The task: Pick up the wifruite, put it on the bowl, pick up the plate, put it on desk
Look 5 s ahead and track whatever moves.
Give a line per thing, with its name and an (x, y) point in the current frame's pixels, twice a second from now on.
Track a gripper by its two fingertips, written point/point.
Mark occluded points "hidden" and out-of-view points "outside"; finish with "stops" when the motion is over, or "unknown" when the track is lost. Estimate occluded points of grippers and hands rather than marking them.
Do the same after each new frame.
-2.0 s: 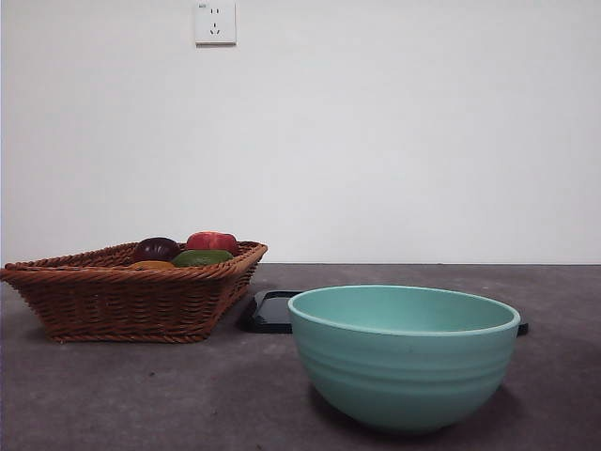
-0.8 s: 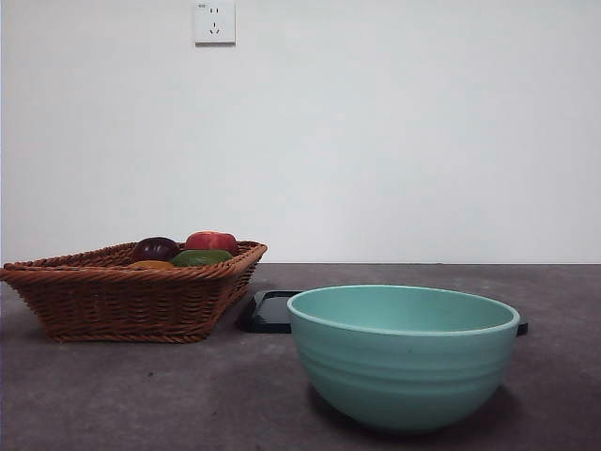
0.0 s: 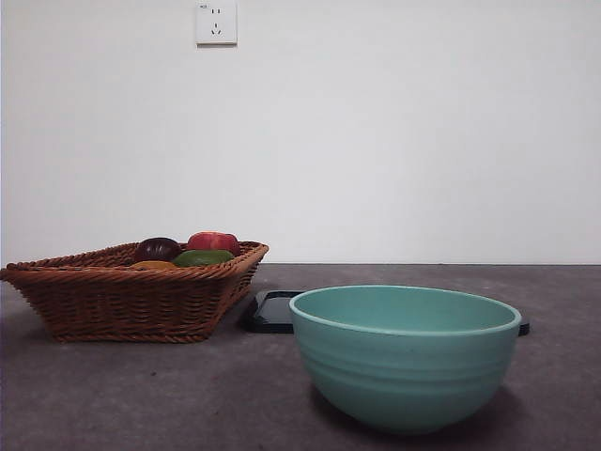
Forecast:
orange fruit: (149, 286) (149, 286) (149, 286) (149, 286) (149, 286) (149, 286) (149, 286) (149, 286) (142, 279) (142, 228) (207, 96)
left gripper: outside outside outside outside outside (45, 143)/(145, 114) (98, 254)/(186, 250) (106, 291)/(191, 290) (117, 283)/(168, 284) (121, 229)/(182, 237) (169, 97)/(255, 98)

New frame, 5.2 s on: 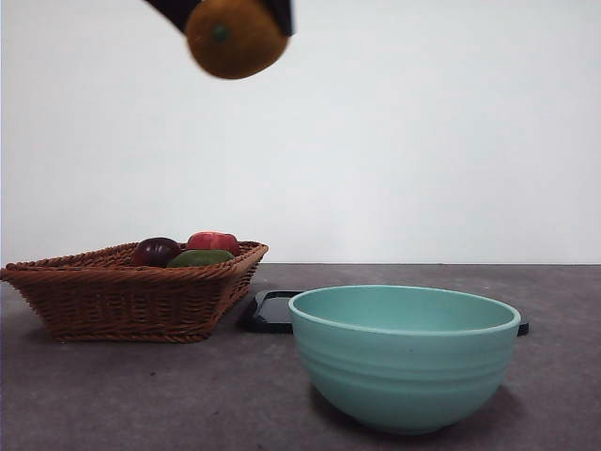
orange fruit: (237, 37) (360, 112) (411, 308) (418, 358) stops
left gripper: (191, 38)/(288, 36) (310, 126)/(426, 115) (368, 309)/(470, 328) (362, 357)/(475, 367) (337, 256)/(477, 253) outside outside outside outside outside outside

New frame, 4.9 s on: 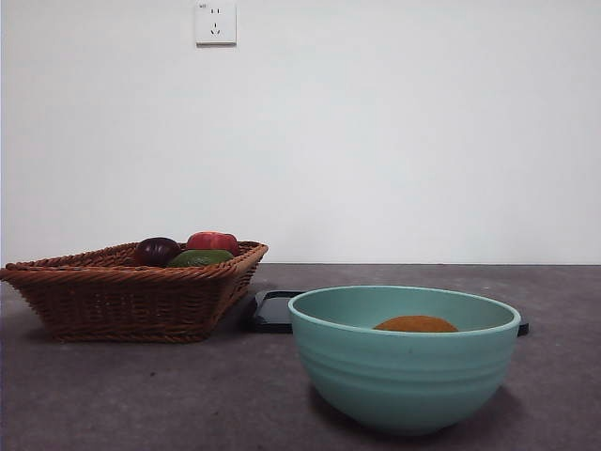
orange fruit: (415, 360) (415, 360) (415, 360) (414, 360) (405, 359) (378, 341) (366, 280) (364, 257) hidden hidden hidden
teal bowl: (404, 358) (404, 358) (404, 358) (404, 358) (400, 358) (377, 343) (363, 278) (361, 269) (358, 286) stops
right gripper: outside (591, 41)/(599, 57) (509, 145)/(594, 161) (468, 251)/(575, 262) (452, 336)/(540, 320) (438, 321)/(450, 307) (419, 256)/(429, 249) (405, 252)/(413, 249) (400, 193)/(447, 194) outside outside

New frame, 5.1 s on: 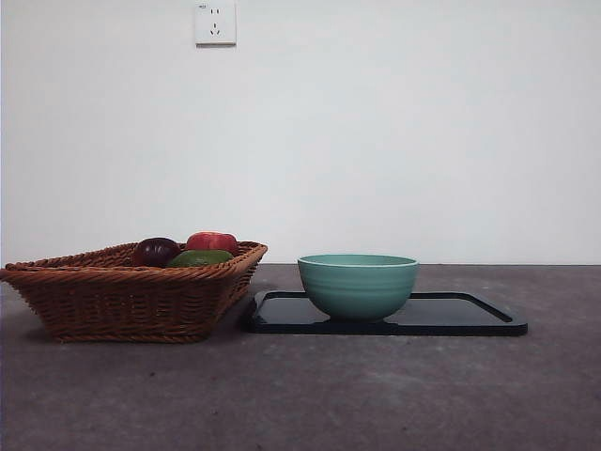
orange fruit: hidden hidden hidden hidden hidden hidden hidden hidden hidden (351, 207) (307, 127)
left gripper: outside outside outside outside (262, 143)/(359, 132) (311, 213)/(397, 200) (320, 251)/(402, 244) (324, 275)/(403, 273) (332, 283)/(391, 281) (329, 236)/(382, 235) (275, 120)/(339, 119)

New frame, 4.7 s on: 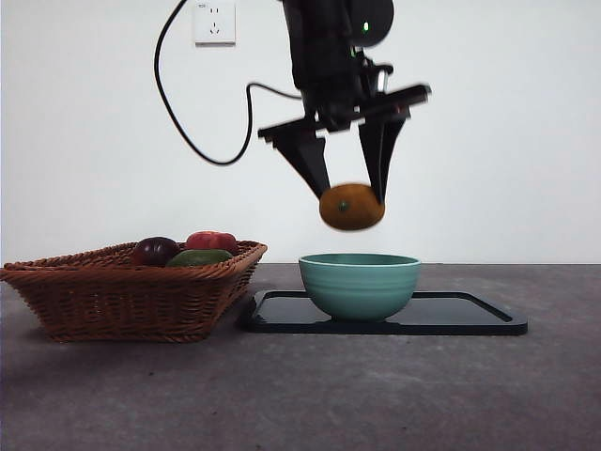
orange fruit: (351, 207) (279, 76) (152, 95) (118, 218) (135, 275) (138, 286) stops
left gripper: (325, 204)/(381, 204) (244, 68)/(313, 65) (116, 88)/(191, 88) (90, 214)/(155, 215) (105, 272)/(167, 271) (101, 236)/(176, 228) (96, 175)/(187, 161) outside outside outside outside
right gripper: outside outside outside outside outside outside outside outside outside (451, 0)/(547, 6) (401, 101)/(495, 118)

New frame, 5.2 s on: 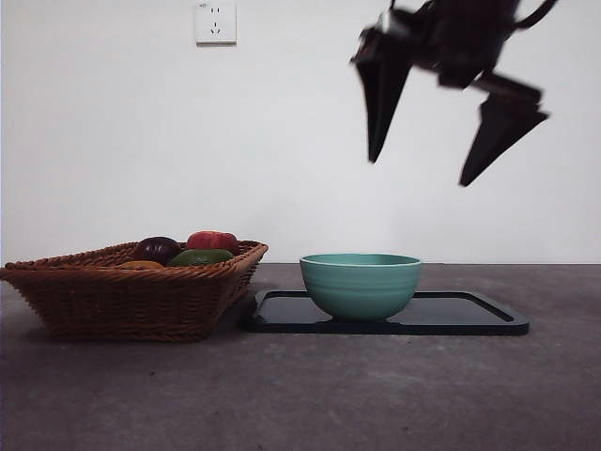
teal bowl: (361, 287) (361, 287) (369, 257) (383, 208) (368, 252) (388, 343) (389, 359) stops
right gripper: (372, 162)/(463, 185) (362, 250)/(441, 261) (398, 237)/(437, 240) (428, 192)/(443, 190) (423, 230)/(433, 224) (442, 330)/(454, 320) (431, 269)/(477, 277) (412, 179)/(500, 209) outside outside outside

